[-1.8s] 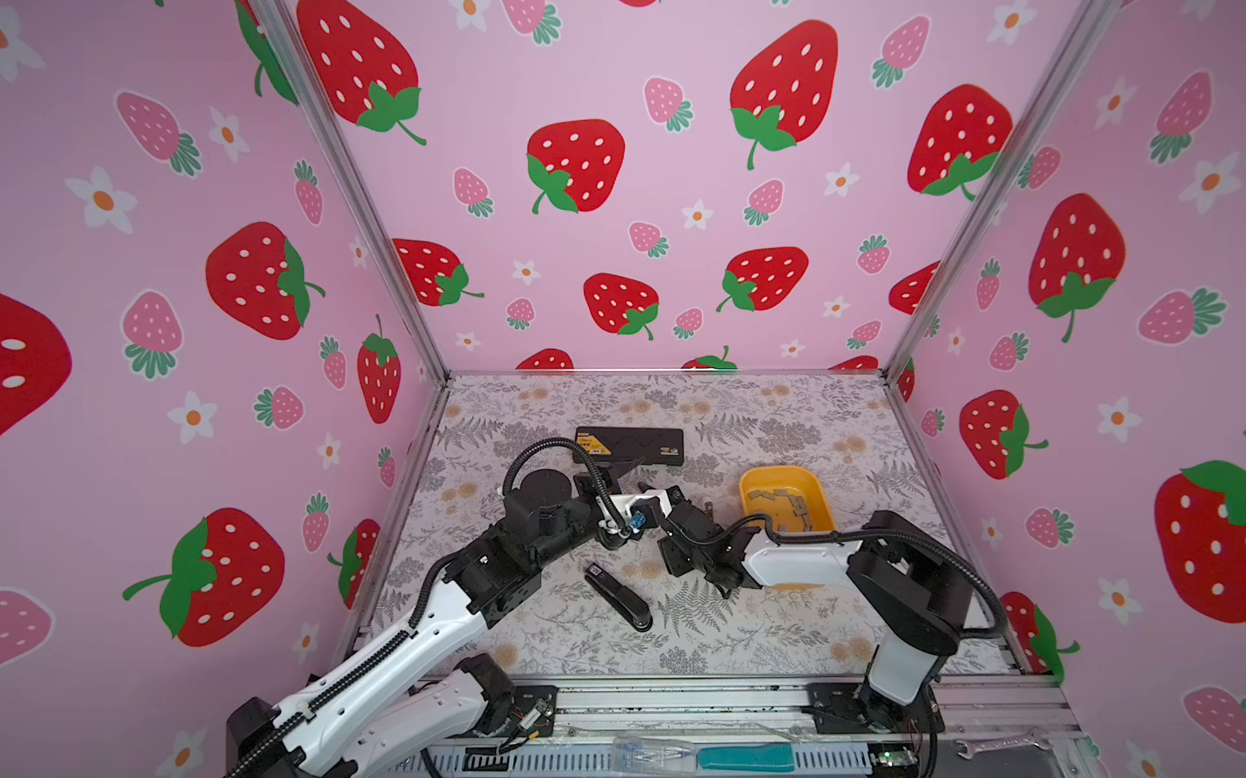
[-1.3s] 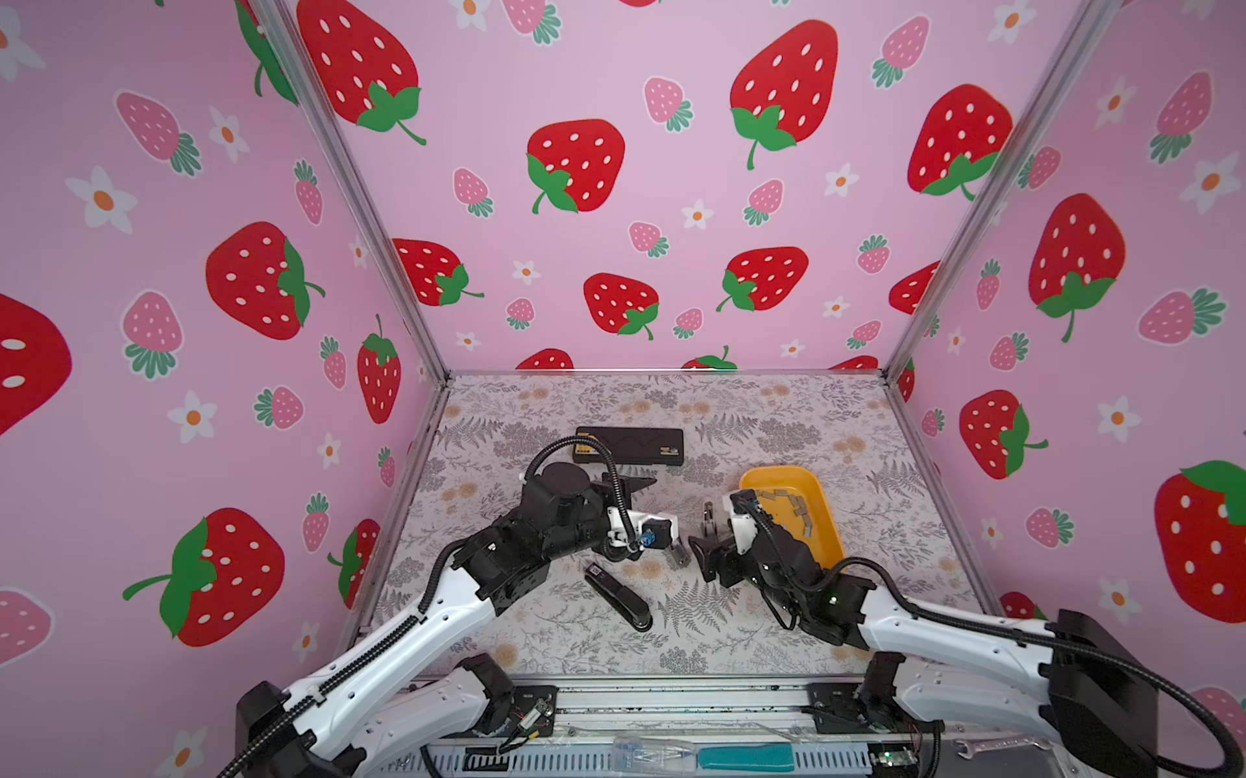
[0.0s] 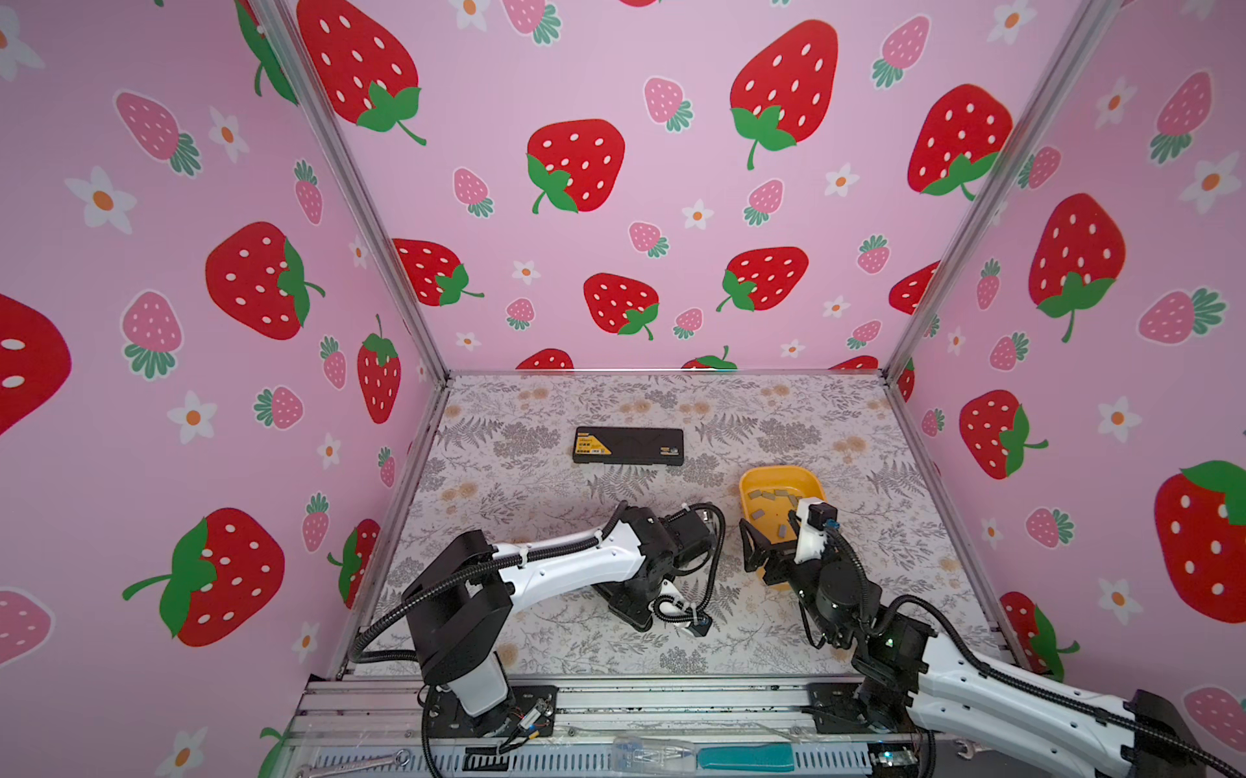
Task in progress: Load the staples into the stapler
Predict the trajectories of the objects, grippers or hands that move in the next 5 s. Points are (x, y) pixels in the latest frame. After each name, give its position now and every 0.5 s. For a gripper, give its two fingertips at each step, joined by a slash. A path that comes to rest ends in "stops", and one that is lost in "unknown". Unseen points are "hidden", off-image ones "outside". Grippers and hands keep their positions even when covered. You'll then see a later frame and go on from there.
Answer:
long black stapler: (619, 597) (619, 597) (620, 597) (626, 591) (643, 570) (664, 563) (685, 556) (701, 552) (695, 552) (686, 548) (678, 544)
robot's left gripper: (653, 598)/(636, 624) (649, 602)/(634, 624) (647, 602)/(634, 621) (647, 598)/(640, 610) (666, 542)/(662, 558) (678, 530)/(676, 546) (685, 535)/(683, 551) (685, 539)/(683, 555) (685, 542)/(682, 557) (680, 543)/(677, 559) (669, 542)/(668, 559)
robot's right gripper: (744, 520)/(787, 515) (744, 520)/(788, 515) (748, 520)/(791, 515) (754, 521)/(797, 517) (755, 524)/(796, 517) (714, 545)/(738, 531) (703, 548)/(723, 534) (695, 544)/(709, 536) (690, 544)/(696, 540) (685, 544)/(687, 542) (676, 541)/(677, 539)

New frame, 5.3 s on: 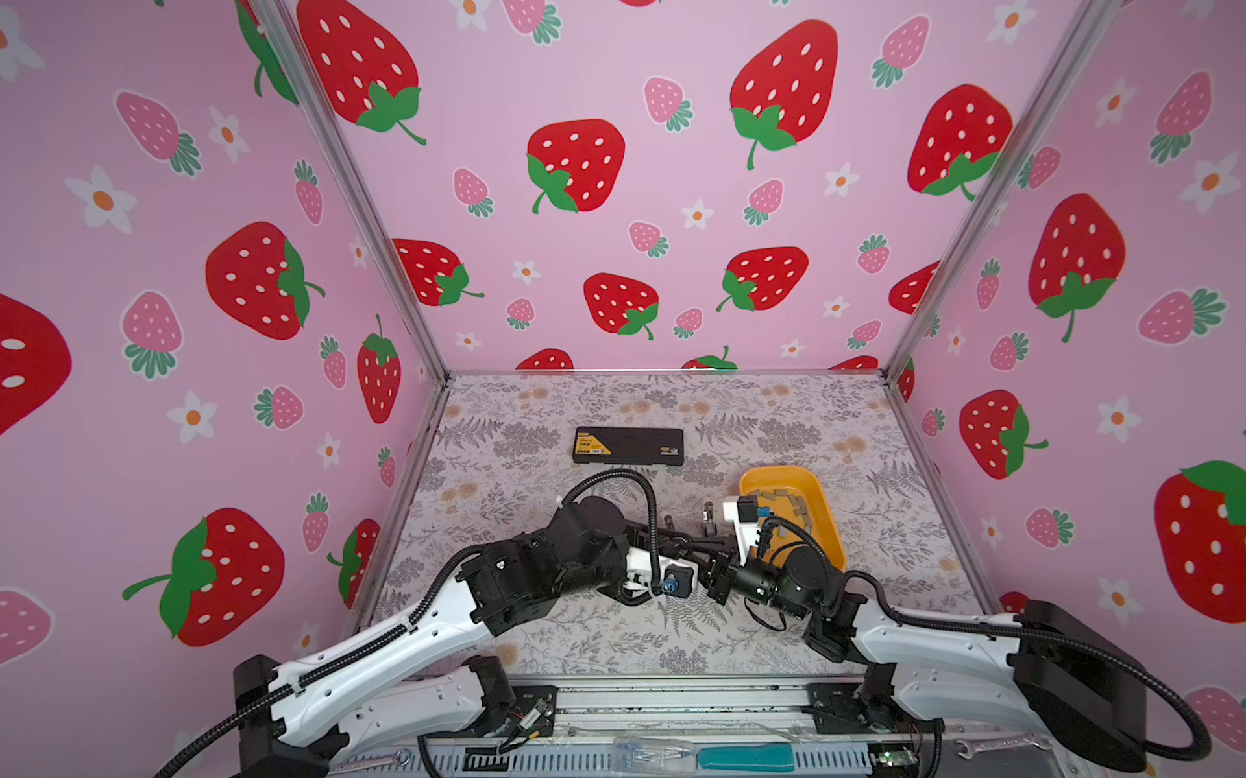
long black stapler: (676, 543) (679, 535) (662, 556) (675, 582) (684, 592) (681, 593) (672, 591) (662, 585) (658, 578) (669, 576) (675, 565)
robot's left gripper: (668, 543)/(666, 560) (667, 538)/(664, 556) (672, 554)/(669, 571) (673, 567)/(668, 584) (674, 571)/(669, 588) (669, 572)/(664, 589) (668, 570)/(663, 588) (665, 566)/(661, 583) (649, 543)/(647, 561) (644, 529)/(642, 547) (632, 506)/(631, 524)
robot's right gripper: (676, 542)/(677, 541) (695, 535)/(699, 532) (710, 535)/(724, 525) (705, 579)/(713, 551) (685, 596)/(690, 569) (673, 592)/(676, 578) (663, 591)/(667, 577) (660, 586)/(662, 578) (661, 581)/(663, 572) (674, 584)/(677, 575) (693, 583)/(696, 575)

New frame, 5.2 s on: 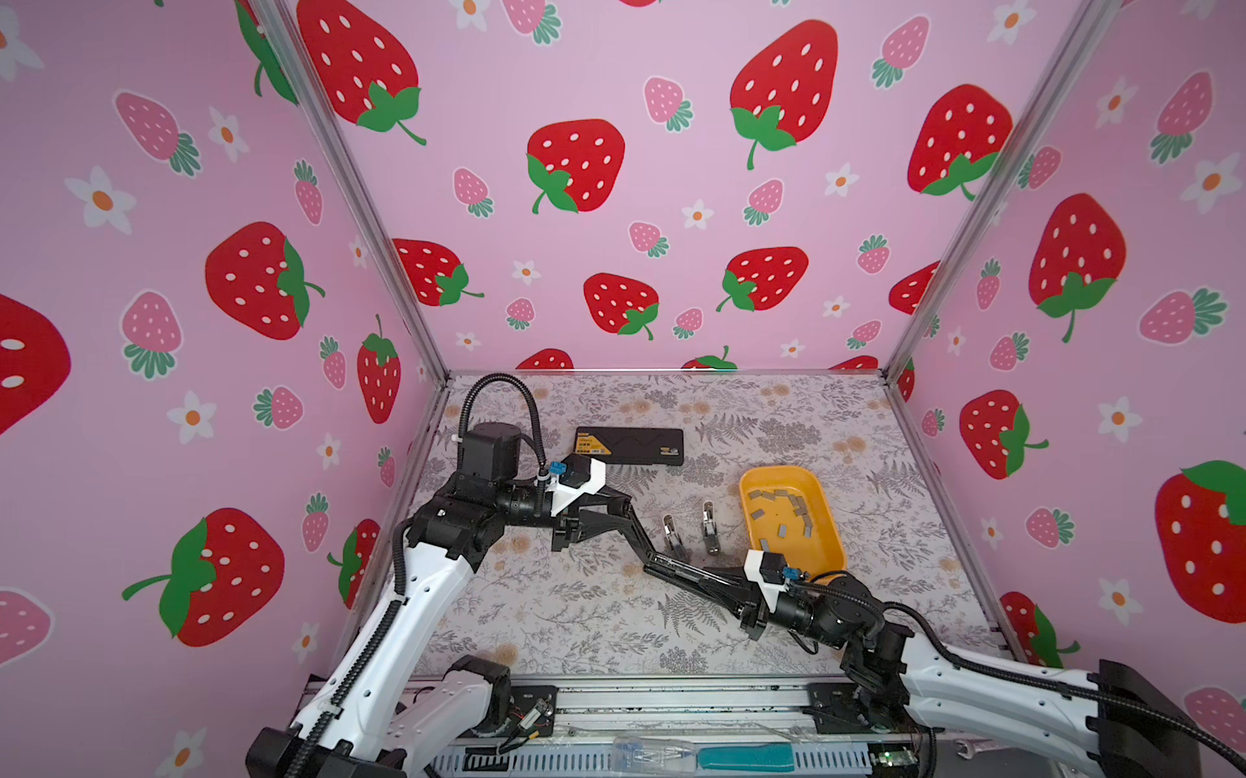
long black stapler: (677, 560) (674, 561) (652, 558) (626, 547) (607, 537) stops
robot's left gripper: (627, 499)/(628, 518) (601, 444)/(614, 488) (553, 391)/(596, 420) (527, 470)/(567, 454) (523, 492)/(568, 469) (508, 491)/(553, 465) (512, 499)/(559, 478) (494, 535)/(544, 522) stops
robot's right gripper: (699, 582)/(702, 574) (709, 578)/(711, 570) (692, 575)/(695, 569) (642, 546)/(647, 541) (620, 538)/(625, 534) (627, 548)/(632, 544) (619, 558)/(629, 551) (616, 555)/(633, 543) (741, 459)/(756, 461) (776, 498)/(790, 500) (776, 515)/(791, 518)

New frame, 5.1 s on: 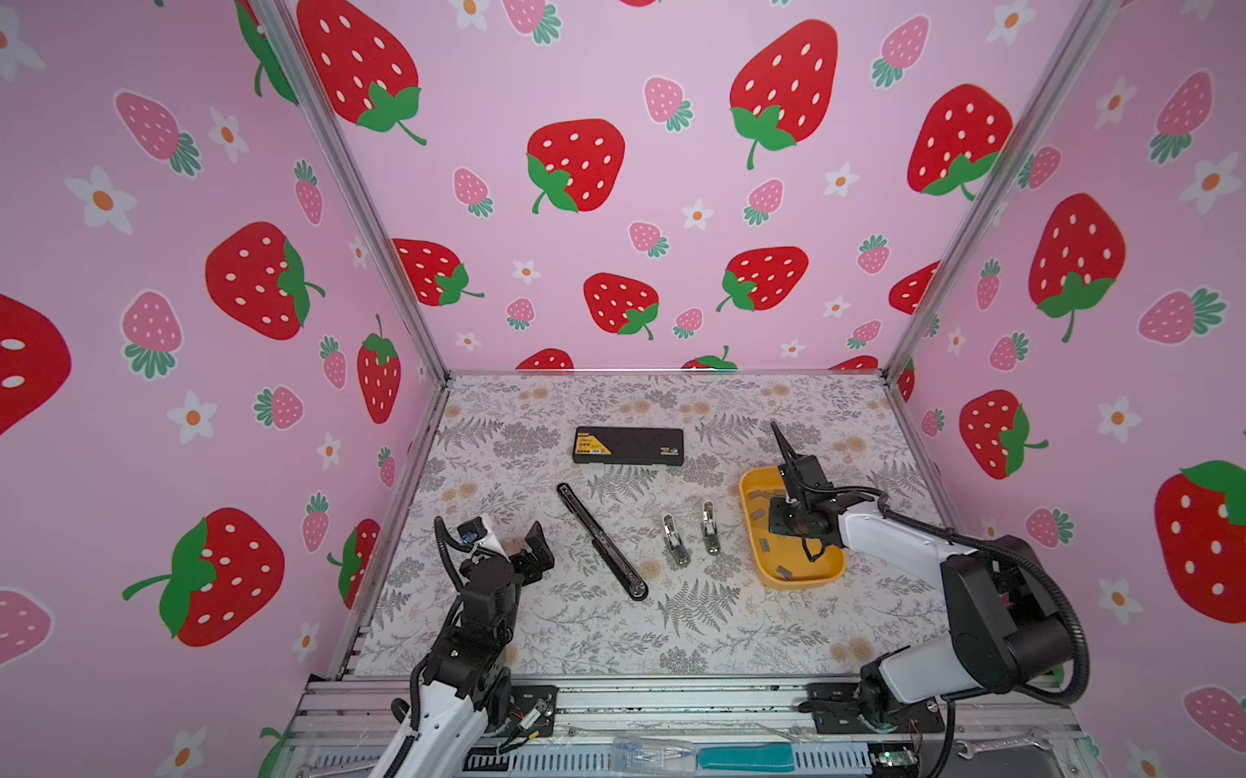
robot's left gripper: (492, 542)/(537, 525) (492, 544)/(537, 527) (493, 546)/(539, 529) (493, 546)/(539, 529) (496, 545)/(541, 529) (510, 527)/(556, 516) (516, 554)/(561, 544) stops
robot's right gripper: (776, 516)/(791, 519) (778, 526)/(790, 529) (779, 525)/(786, 527) (780, 525)/(785, 526) (780, 514)/(785, 515) (736, 497)/(740, 496) (671, 522)/(675, 520) (639, 538)/(643, 535) (625, 546)/(628, 543) (619, 553)/(622, 550) (612, 555)/(615, 553)

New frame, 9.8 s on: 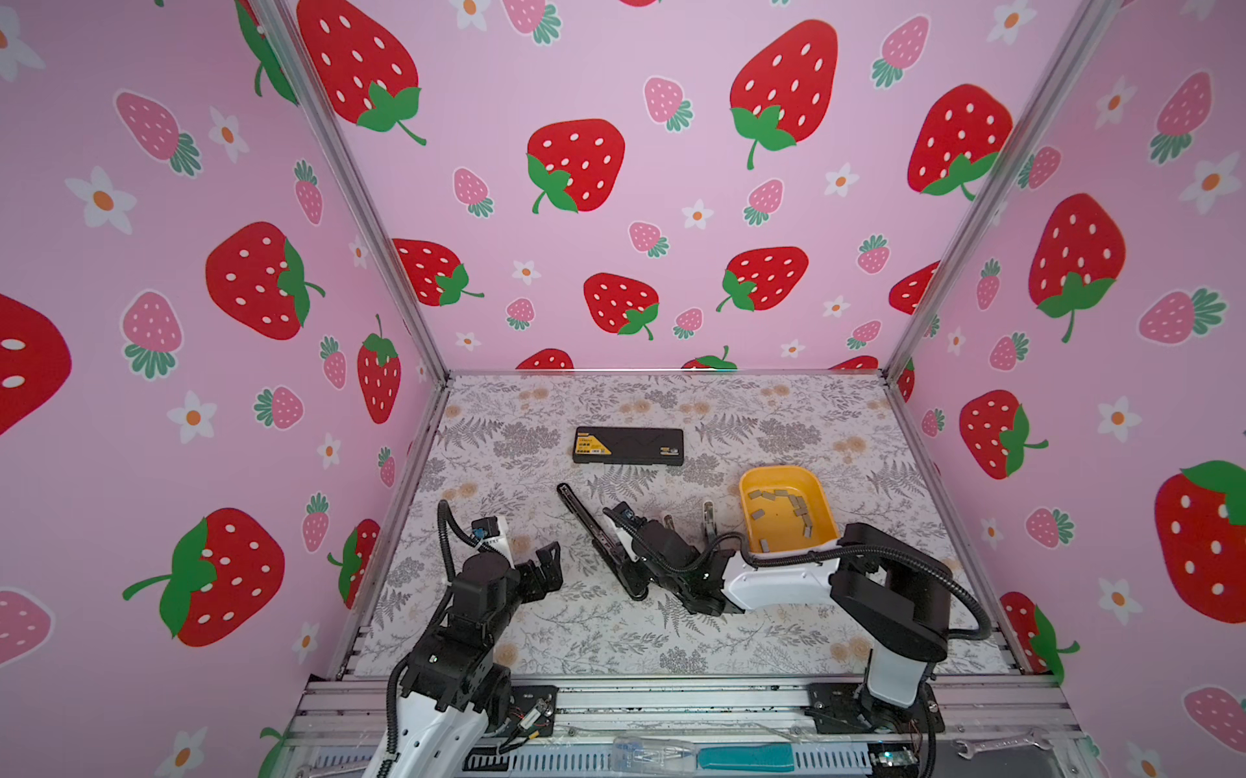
robot's right gripper: (613, 550)/(616, 548) (613, 552)/(616, 550) (611, 552)/(615, 550) (612, 553)/(615, 550) (613, 555)/(617, 552) (619, 561)/(622, 559) (621, 564)/(625, 561) (622, 568)/(631, 560) (642, 528)/(658, 519) (776, 478)/(791, 481) (761, 507)/(773, 511)

